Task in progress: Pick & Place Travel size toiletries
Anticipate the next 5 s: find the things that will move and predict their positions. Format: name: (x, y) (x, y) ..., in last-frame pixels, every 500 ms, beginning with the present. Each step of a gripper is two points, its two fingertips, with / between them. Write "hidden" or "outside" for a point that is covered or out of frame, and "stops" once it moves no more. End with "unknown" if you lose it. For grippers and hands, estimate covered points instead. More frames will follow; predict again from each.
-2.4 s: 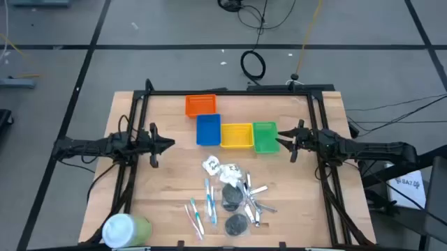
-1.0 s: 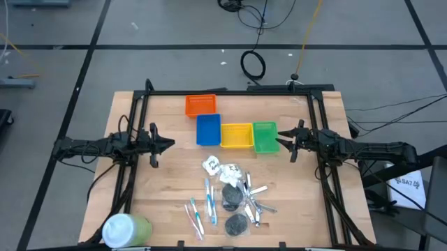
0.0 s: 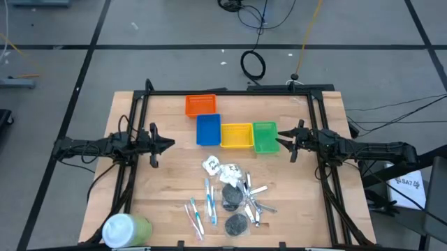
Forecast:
silver nail clipper: (267, 208) (267, 208) (267, 208) (267, 208) (267, 208) (267, 208) hidden hidden (263, 177) (249, 151) (240, 136)
robot's left gripper: (176, 142)/(176, 143) (176, 142)/(176, 143) (176, 142)/(176, 143) (176, 142)/(176, 143) (176, 142)/(176, 143) (176, 142)/(176, 143) (176, 142)/(176, 143) (176, 141)/(176, 142) (175, 135)/(175, 136) (180, 128)/(182, 137) (203, 127)/(206, 138)
robot's right gripper: (276, 139)/(277, 134) (276, 139)/(277, 134) (276, 137)/(277, 132) (285, 169)/(280, 161) (268, 201)/(267, 188) (267, 220)/(268, 209) (275, 210)/(276, 205) (274, 205)/(275, 203) (266, 174)/(266, 172) (245, 141)/(245, 140) (239, 135)/(239, 134)

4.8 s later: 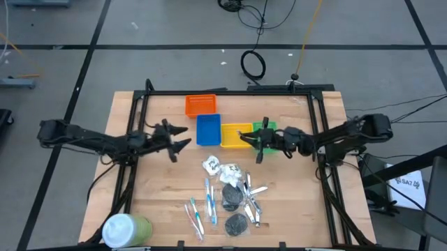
silver nail clipper: (241, 136) (238, 137) (236, 141) (236, 142) (229, 130) hidden hidden hidden (200, 105) (207, 106) (207, 106)
robot's left gripper: (192, 130)/(194, 140) (222, 129)/(224, 140) (241, 135)/(241, 147) (240, 141)/(240, 144) (234, 133)/(234, 133) (208, 104)/(208, 105) (199, 101)/(200, 101) (198, 102)/(200, 104) (196, 95)/(203, 103) (198, 95)/(204, 106) (211, 137)/(212, 151)
robot's right gripper: (240, 136)/(240, 135) (236, 138)/(237, 136) (236, 143)/(236, 142) (236, 143)/(236, 142) (236, 140)/(237, 134) (243, 137)/(247, 126) (246, 134)/(250, 124) (246, 135)/(250, 124) (246, 140)/(249, 128) (253, 173)/(254, 160) (261, 197)/(260, 185)

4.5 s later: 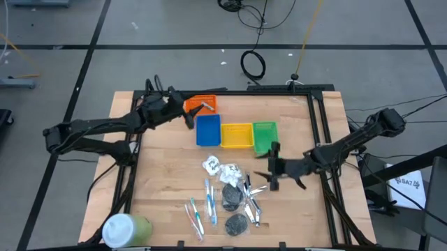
silver nail clipper: (258, 190) (258, 191) (258, 192) (259, 191) (254, 173) (249, 155) (248, 153) (248, 152) (248, 150) (247, 146) (231, 125)
robot's left gripper: (198, 95)/(204, 106) (211, 137)/(212, 151) (215, 157)/(213, 172) (215, 156)/(213, 171) (222, 158)/(221, 172) (239, 156)/(241, 169) (244, 146)/(248, 159) (245, 144)/(248, 156) (246, 145)/(248, 152) (247, 145)/(248, 146) (231, 123)/(231, 124)
robot's right gripper: (253, 173)/(254, 160) (261, 197)/(260, 185) (262, 198)/(261, 189) (263, 195)/(263, 193) (253, 164)/(254, 162) (248, 156)/(249, 154) (250, 153)/(251, 151) (250, 153)/(251, 151) (250, 153)/(251, 151) (250, 153)/(252, 150) (252, 163)/(261, 148)

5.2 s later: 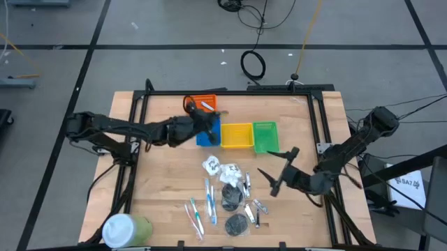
silver nail clipper: (221, 112) (206, 107) (195, 103) (195, 107) stops
silver nail clipper: (260, 206) (260, 206) (260, 206) (260, 206) (260, 206) (260, 206) (260, 206) (260, 200) (260, 195) (258, 183) (249, 158)
robot's left gripper: (219, 112)/(219, 112) (199, 100)/(199, 100) (193, 101)/(194, 101) (194, 102)/(197, 103) (196, 100)/(201, 102) (213, 120)/(216, 129) (213, 130)/(215, 139) (213, 133)/(215, 142) (213, 133)/(215, 142) (213, 134)/(215, 143) (223, 145)/(224, 154)
robot's right gripper: (258, 169)/(266, 153) (268, 166)/(275, 151) (269, 166)/(275, 151) (269, 166)/(275, 151) (269, 166)/(275, 151) (257, 192)/(259, 176) (258, 218)/(260, 205) (268, 212)/(269, 202) (269, 208)/(269, 205) (263, 184)/(264, 182) (251, 153)/(252, 152)

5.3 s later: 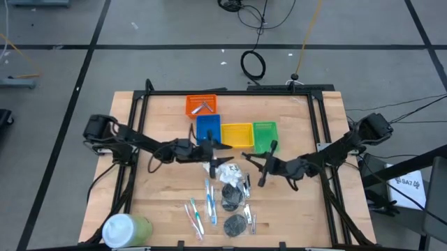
silver nail clipper: (245, 155) (244, 159) (244, 160) (244, 160) (231, 138) (208, 109) (203, 106) (198, 102) stops
robot's left gripper: (235, 149)/(236, 158) (248, 158)/(248, 168) (249, 157)/(248, 167) (248, 161)/(248, 163) (239, 139)/(239, 140) (214, 111)/(214, 112) (202, 103)/(203, 103) (199, 104)/(200, 105) (197, 103)/(198, 104) (192, 98)/(197, 101) (191, 97)/(198, 101)
robot's right gripper: (246, 157)/(246, 155) (245, 160)/(246, 158) (245, 164)/(245, 162) (245, 165)/(245, 161) (255, 163)/(262, 148) (263, 165)/(269, 150) stops

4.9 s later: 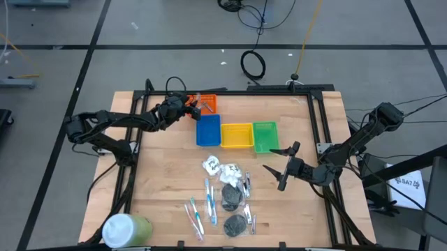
silver nail clipper: (198, 102) (202, 106) stops
silver nail clipper: (248, 181) (248, 181) (248, 181) hidden hidden hidden hidden (259, 180) (247, 183) stops
robot's left gripper: (191, 97)/(198, 101) (212, 108)/(216, 115) (217, 122)/(220, 131) (216, 126)/(220, 136) stops
robot's right gripper: (263, 164)/(269, 150) (260, 176)/(263, 161) (242, 193)/(245, 180) (244, 182)/(251, 172) (256, 178)/(264, 170) (260, 178)/(267, 171) (269, 177)/(278, 172) (260, 180)/(267, 174) (246, 185)/(252, 177) (244, 186)/(249, 180) (252, 183)/(257, 177)

